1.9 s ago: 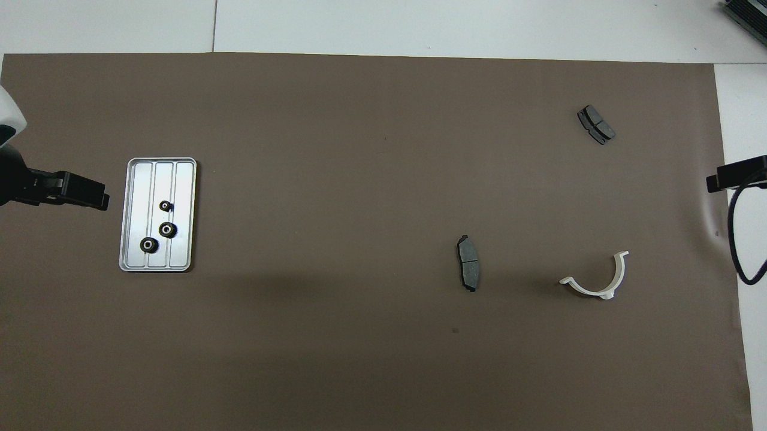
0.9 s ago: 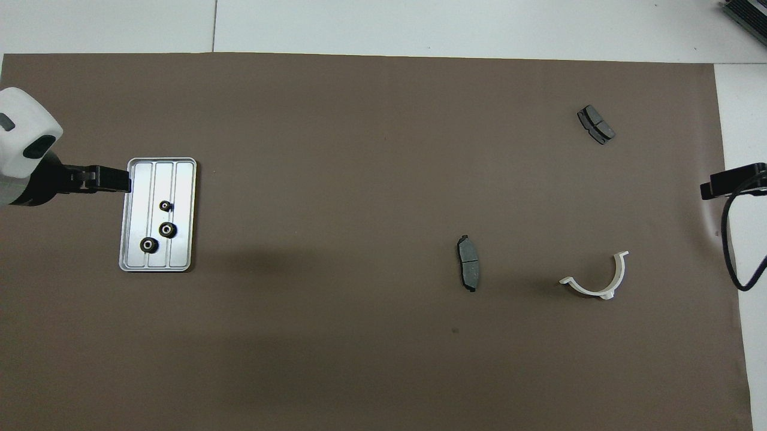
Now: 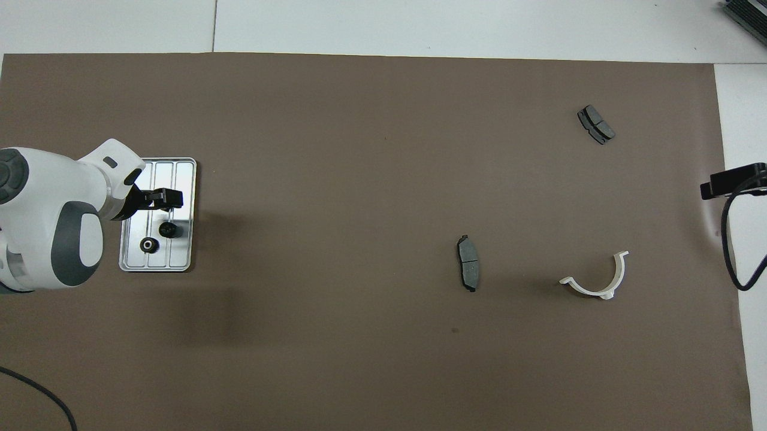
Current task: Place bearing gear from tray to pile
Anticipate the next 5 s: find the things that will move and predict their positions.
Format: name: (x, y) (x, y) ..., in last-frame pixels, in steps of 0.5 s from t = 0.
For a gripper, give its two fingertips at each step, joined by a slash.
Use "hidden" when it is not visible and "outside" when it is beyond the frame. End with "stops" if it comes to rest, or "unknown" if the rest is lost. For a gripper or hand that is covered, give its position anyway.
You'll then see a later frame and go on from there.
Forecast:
small black bearing gear: (165, 206) (165, 206) (165, 206) (165, 206) (154, 187) (258, 177) hidden hidden hidden (361, 182) (361, 182)
robot's left gripper: (178, 203)/(135, 209) (177, 207)/(157, 210) (177, 209)/(159, 211) (174, 211)/(165, 212) (161, 194)/(152, 196) (252, 174)/(243, 177) (349, 172)/(341, 175) (361, 177)/(352, 181) (373, 186)/(348, 196) (295, 157)/(253, 179) (189, 182)/(148, 207)
robot's right gripper: outside/(706, 192) outside/(706, 192) outside/(706, 192) outside/(706, 192) outside/(706, 192) outside/(706, 192) outside/(708, 192) outside/(709, 187) (762, 188)/(699, 188) (758, 190)/(695, 188) (687, 172)/(628, 175)

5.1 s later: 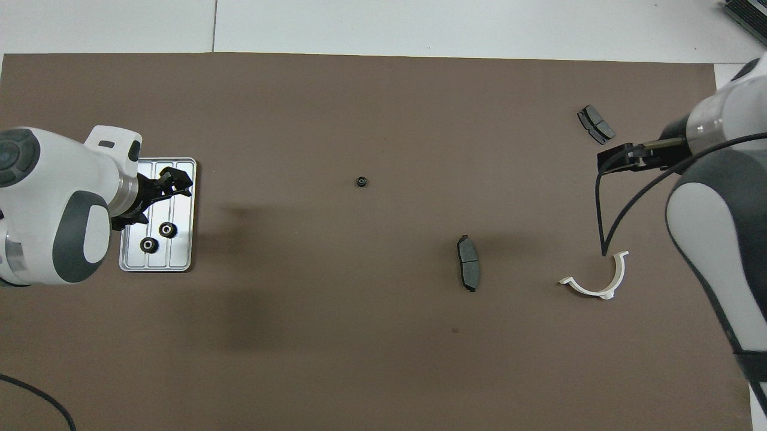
large black bearing gear: (168, 229) (168, 229) (168, 229) (168, 229) (168, 229) (163, 224) (147, 205) (143, 201) (143, 201) (144, 201) (166, 191)
robot's left gripper: (187, 192)/(148, 217) (180, 226)/(151, 247) (182, 226)/(156, 244) (184, 224)/(160, 239) (184, 224)/(163, 236) (172, 223)/(158, 230) (152, 200)/(137, 208) (152, 199)/(136, 206) (152, 199)/(136, 207) (153, 199)/(137, 206) (181, 187)/(165, 195)
robot's right gripper: (660, 164)/(603, 170) (544, 131)/(493, 138) (432, 142)/(388, 149) (383, 153)/(340, 161) (387, 151)/(345, 157) (390, 149)/(350, 154) (386, 167)/(349, 172) (385, 178)/(353, 182) (378, 180)/(354, 184) (371, 180)/(361, 182) (385, 174)/(375, 175)

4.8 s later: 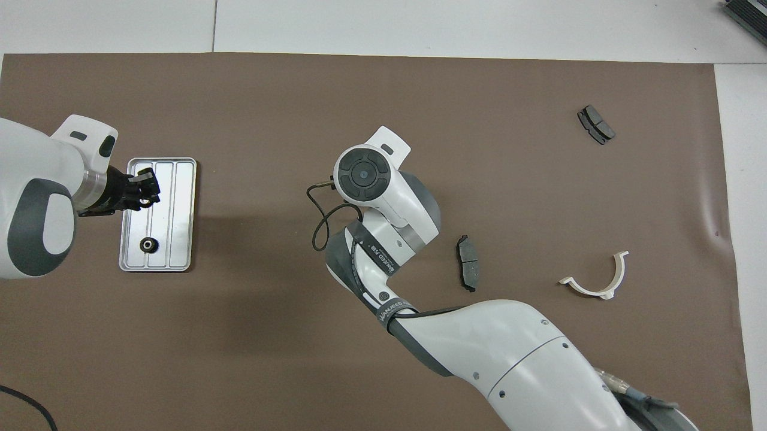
large black bearing gear: (146, 200) (204, 175) (310, 171) (385, 176) (377, 180) (370, 182) (370, 182) (370, 182) (370, 182) hidden hidden
robot's left gripper: (164, 196)/(148, 204) (236, 168)/(221, 177) (358, 170)/(344, 178) (381, 175)/(363, 185) (377, 167)/(342, 190) (246, 149)/(206, 177) (176, 194)/(139, 221) (166, 228)/(129, 253) (161, 234)/(132, 251) (163, 232)/(138, 247) (156, 234)/(144, 241)
robot's right gripper: (374, 178)/(364, 179) (423, 155)/(412, 156) (532, 124)/(520, 124) (601, 135)/(589, 134) (594, 162)/(583, 161) (590, 180)/(580, 179) (604, 188)/(572, 184) (564, 165)/(524, 161) (456, 166)/(416, 167) (405, 180)/(369, 186) (398, 172)/(365, 177)

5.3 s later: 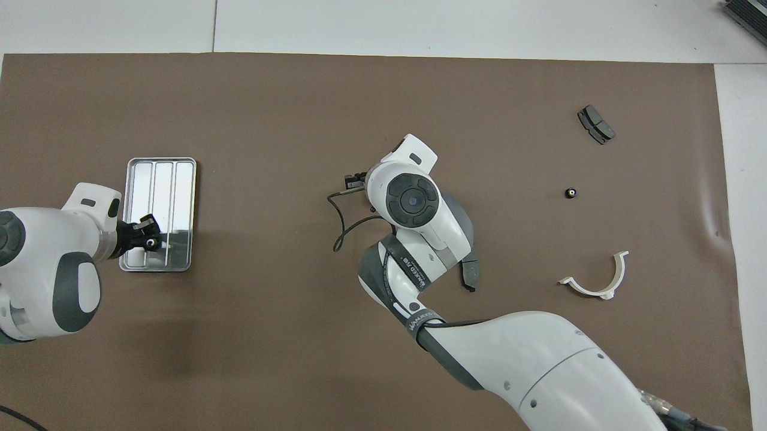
large black bearing gear: (151, 243) (151, 240) (150, 237) (150, 237) (150, 237) (151, 236) (158, 224) (222, 189) (344, 192) (388, 200) (394, 213)
robot's left gripper: (156, 234)/(144, 241) (154, 227)/(141, 234) (155, 227)/(142, 234) (155, 227)/(142, 234) (155, 227)/(142, 234) (156, 226)/(143, 234) (155, 213)/(142, 220) (223, 177)/(210, 186) (349, 181)/(336, 190) (388, 188)/(376, 197) (398, 200)/(385, 209)
robot's right gripper: (394, 174)/(361, 179) (388, 176)/(363, 179) (384, 175)/(364, 178) (381, 180)/(360, 183) (378, 182)/(360, 186) (378, 181)/(364, 183) (425, 158)/(410, 160) (518, 136)/(502, 138) (579, 139)/(563, 140) (580, 142)/(550, 143) (549, 138)/(517, 138)

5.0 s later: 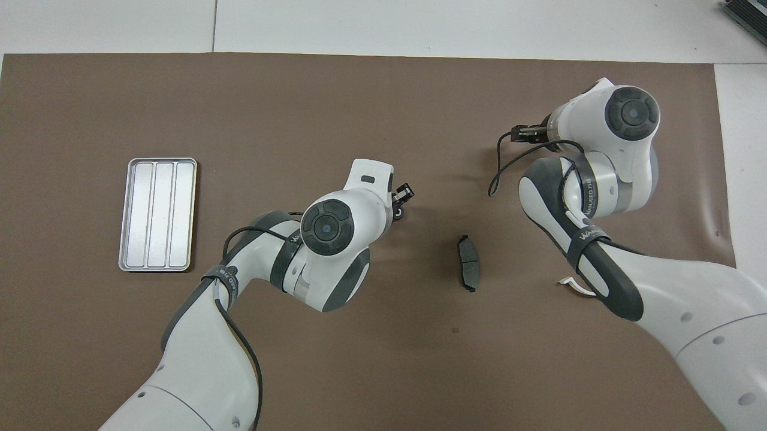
robot's left gripper: (398, 199)/(384, 209) (397, 194)/(365, 217) (305, 168)/(264, 186) (211, 167)/(165, 178) (151, 176)/(103, 179) (125, 196)/(68, 192) (119, 206)/(58, 197) (116, 210)/(55, 202) (103, 210)/(42, 203) (107, 205)/(45, 199) (113, 202)/(50, 201)
robot's right gripper: (553, 138)/(520, 138) (533, 133)/(501, 131) (461, 145)/(430, 141) (407, 175)/(379, 176) (403, 204)/(377, 206) (410, 207)/(386, 211) (409, 208)/(388, 211) (407, 211)/(390, 214) (418, 205)/(403, 207) (534, 161)/(517, 165) (576, 153)/(560, 155)

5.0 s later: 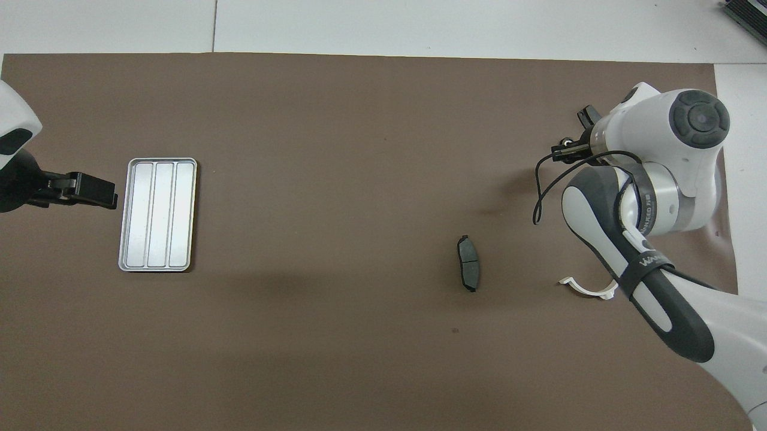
robot's right gripper: (576, 153)/(560, 156) (552, 144)/(537, 146) (550, 141)/(529, 144) (592, 144)/(561, 146) (705, 180)/(656, 179) (758, 191)/(692, 189) outside/(731, 190) outside/(711, 196) outside/(715, 202) (748, 205)/(684, 202) (750, 211)/(686, 208)

